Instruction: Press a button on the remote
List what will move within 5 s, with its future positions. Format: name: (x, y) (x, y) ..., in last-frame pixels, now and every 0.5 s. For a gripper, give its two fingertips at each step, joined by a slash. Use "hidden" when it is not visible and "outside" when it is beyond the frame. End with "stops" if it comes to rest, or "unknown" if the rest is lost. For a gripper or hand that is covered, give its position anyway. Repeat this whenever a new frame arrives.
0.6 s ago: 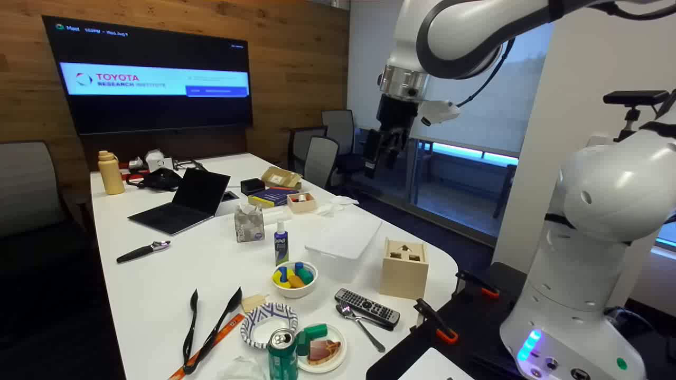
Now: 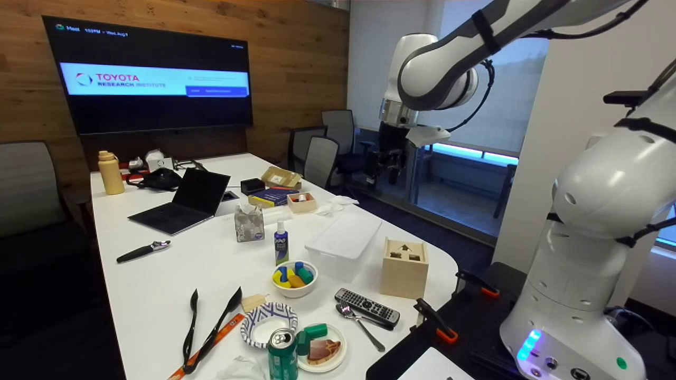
gripper: (390, 184)/(370, 191) (390, 223)/(370, 230) (374, 259)/(351, 263) (374, 281)/(348, 282) (373, 297)/(356, 296) (370, 294)/(368, 294) (370, 298)/(369, 298) (369, 304)/(369, 304) (362, 304)/(362, 304) stops

